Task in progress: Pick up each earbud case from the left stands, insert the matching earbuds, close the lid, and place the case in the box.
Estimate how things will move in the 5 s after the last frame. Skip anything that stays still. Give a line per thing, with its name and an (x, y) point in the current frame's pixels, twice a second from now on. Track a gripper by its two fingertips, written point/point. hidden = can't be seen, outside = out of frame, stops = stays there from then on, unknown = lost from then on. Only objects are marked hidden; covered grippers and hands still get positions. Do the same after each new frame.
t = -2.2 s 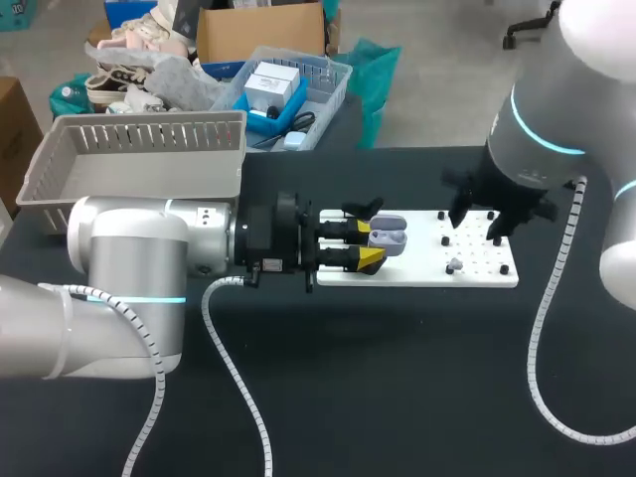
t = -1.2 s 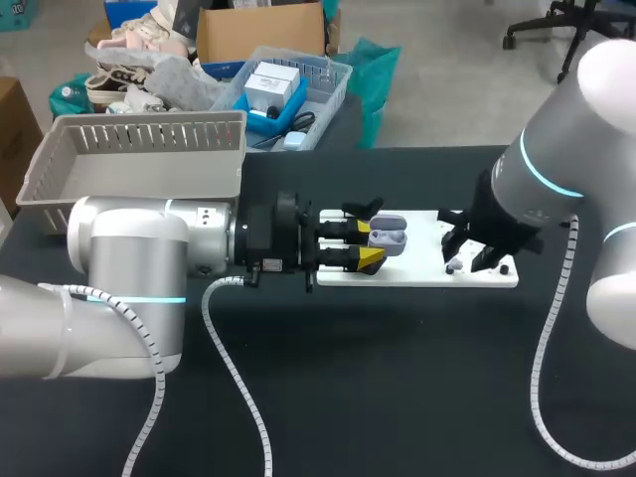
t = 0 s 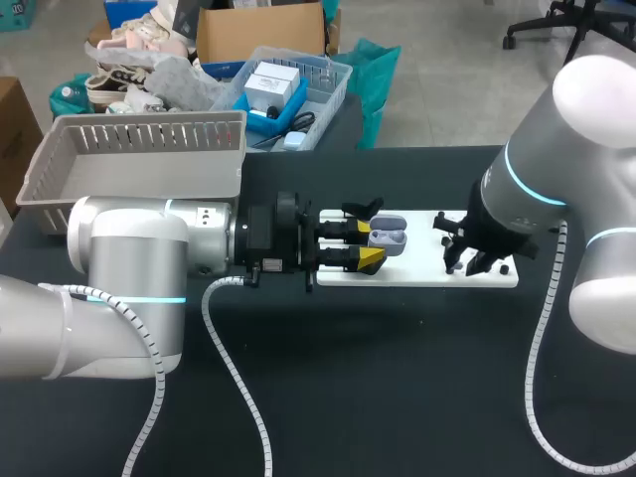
purple earbud: (455, 264) (457, 265) (464, 237) (453, 215) (427, 208) (402, 219) (389, 229) (385, 233) stops
robot's right gripper: (453, 266)/(468, 271) (455, 267)/(464, 270) (465, 241)/(474, 244) (453, 216)/(462, 217) (425, 206)/(435, 206) (400, 218)/(410, 218) (387, 226)/(397, 225) (384, 229)/(393, 228) stops

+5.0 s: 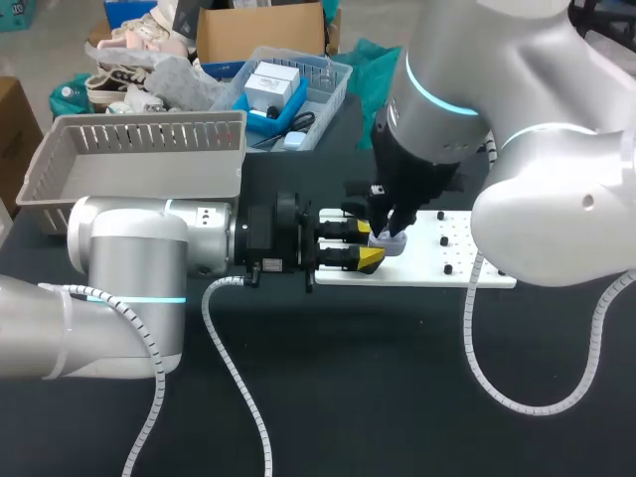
purple earbud case: (388, 236) (388, 236) (388, 236) (388, 236) (388, 236) (388, 237) (388, 240) (387, 238) (372, 222) (338, 201) (289, 180)
robot's left gripper: (381, 237)/(383, 252) (381, 237)/(383, 252) (381, 237)/(383, 252) (381, 237)/(383, 252) (381, 237)/(383, 252) (381, 237)/(383, 252) (381, 237)/(383, 252) (381, 237)/(383, 252) (371, 217)/(373, 232) (330, 196)/(333, 210) (282, 179)/(286, 192)
robot's right gripper: (381, 232)/(391, 231) (370, 232)/(396, 231) (380, 208)/(412, 210) (386, 204)/(449, 213) (397, 206)/(459, 217) (397, 214)/(460, 224) (399, 216)/(462, 225) (393, 205)/(456, 214) (409, 217)/(471, 219) (422, 212)/(482, 217) (428, 213)/(489, 220)

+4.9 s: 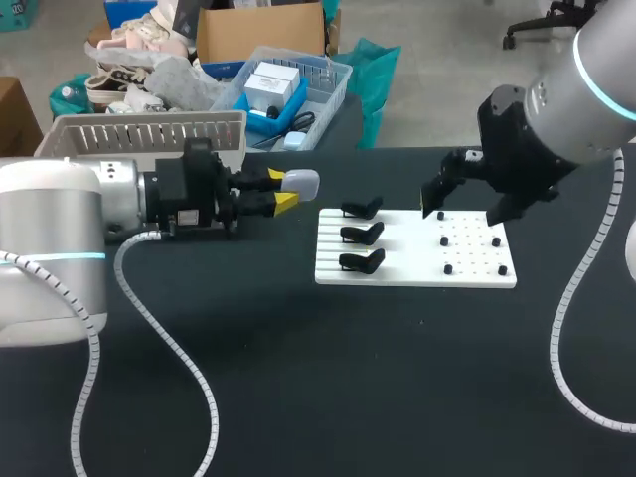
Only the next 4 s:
purple earbud case: (300, 185) (254, 174) (211, 167) (198, 171) (185, 175) (180, 176) (201, 163) stops
robot's left gripper: (293, 183)/(297, 197) (235, 166)/(241, 177) (202, 169)/(210, 179) (164, 165)/(173, 173) (149, 151)/(159, 158) (152, 137)/(182, 156) (178, 120)/(209, 153) (220, 131)/(243, 172) (249, 167)/(269, 204)

